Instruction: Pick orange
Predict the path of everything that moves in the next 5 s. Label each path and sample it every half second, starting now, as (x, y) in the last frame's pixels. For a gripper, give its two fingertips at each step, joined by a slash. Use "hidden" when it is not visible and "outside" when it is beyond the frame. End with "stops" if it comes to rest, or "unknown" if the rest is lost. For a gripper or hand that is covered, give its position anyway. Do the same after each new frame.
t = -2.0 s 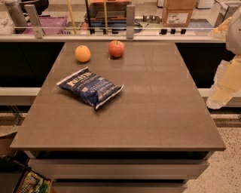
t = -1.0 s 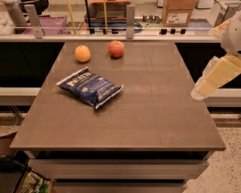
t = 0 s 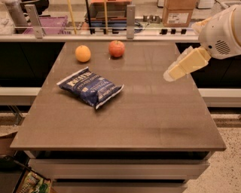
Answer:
robot gripper: (168, 79)/(166, 75) (155, 75)/(154, 71) (148, 72)/(146, 68) (143, 69)/(142, 65) (139, 66)/(137, 62) (129, 64)/(127, 60) (119, 62)/(117, 58) (108, 62)/(106, 58) (99, 62)/(98, 58) (92, 63)/(91, 59) (87, 63)/(87, 59)

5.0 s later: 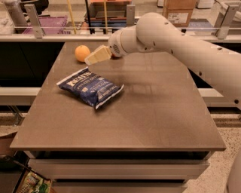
orange: (82, 54) (82, 54) (82, 54) (82, 54) (82, 54) (82, 54) (82, 54) (82, 54) (80, 54) (78, 55) (77, 55)
robot gripper: (87, 63)/(87, 59) (83, 62)/(82, 59) (81, 61)/(81, 58) (80, 61)/(79, 58) (78, 62)/(77, 58) (75, 63)/(75, 59) (73, 63)/(73, 59) (71, 64)/(73, 59) (71, 63)/(74, 57) (71, 63)/(74, 55) (70, 63)/(74, 54)

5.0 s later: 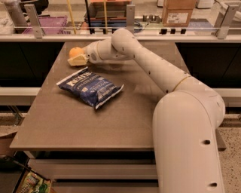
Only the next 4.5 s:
orange: (77, 55) (76, 55) (76, 55) (76, 55) (76, 55) (76, 54) (79, 51) (82, 47) (84, 42) (86, 38)
robot gripper: (70, 63)/(74, 54) (69, 62)/(73, 53) (69, 62)/(73, 53) (69, 62)/(73, 53) (69, 62)/(73, 53) (70, 61)/(74, 52) (72, 59)/(76, 50) (75, 55)/(79, 46) (77, 51)/(81, 41) (78, 47)/(82, 37)

